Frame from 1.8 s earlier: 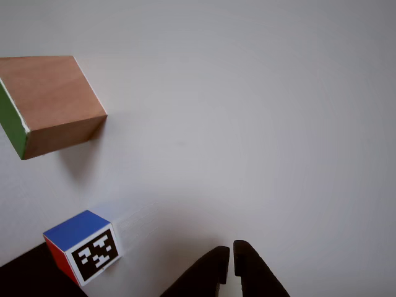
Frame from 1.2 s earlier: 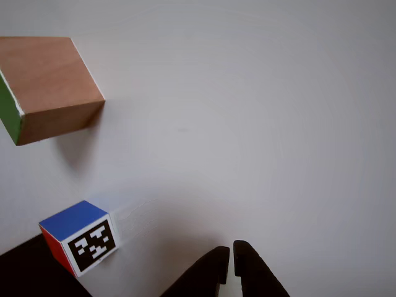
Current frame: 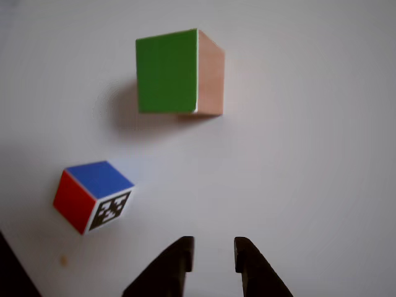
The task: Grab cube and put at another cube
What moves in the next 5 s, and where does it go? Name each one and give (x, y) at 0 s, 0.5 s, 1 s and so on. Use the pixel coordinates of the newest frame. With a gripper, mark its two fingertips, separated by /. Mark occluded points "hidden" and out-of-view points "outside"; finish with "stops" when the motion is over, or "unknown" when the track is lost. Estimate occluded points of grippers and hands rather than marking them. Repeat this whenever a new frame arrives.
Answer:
wooden cube with green top: (179, 74) (194, 83) (175, 123) (157, 163) (185, 163) (213, 169) (213, 176) (212, 182) (212, 189) (178, 190) (152, 191)
black gripper: (190, 236)/(239, 237) (129, 235)/(239, 237) (101, 240)/(239, 237) (73, 244)/(239, 237) (56, 249)/(239, 237) (42, 253)/(239, 237) (40, 254)/(239, 237) (38, 254)/(239, 237) (35, 255)/(239, 237) (38, 254)/(239, 237) (41, 254)/(239, 237)

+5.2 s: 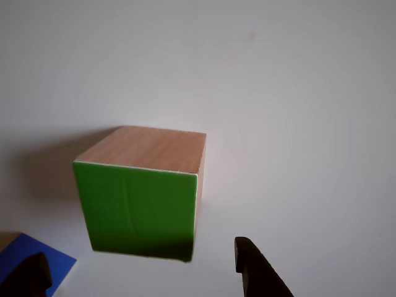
wooden cube with green top: (143, 192) (129, 228) (169, 240) (169, 239) (169, 239) (169, 239) (169, 239) (167, 237) (155, 199) (145, 135) (137, 293)
black gripper: (42, 253)/(239, 237) (51, 251)/(239, 237) (95, 247)/(239, 237) (95, 247)/(239, 237) (95, 247)/(239, 237) (95, 247)/(239, 237) (95, 247)/(239, 237) (90, 246)/(239, 237) (71, 244)/(239, 236) (98, 247)/(239, 238) (224, 246)/(238, 241)

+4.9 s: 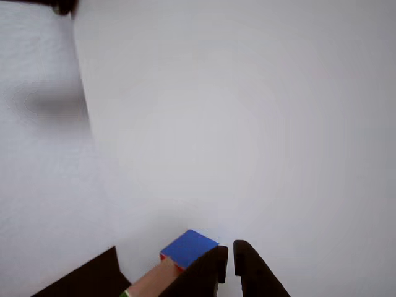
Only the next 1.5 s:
wooden cube with green top: (145, 294) (104, 291) (63, 287) (22, 284)

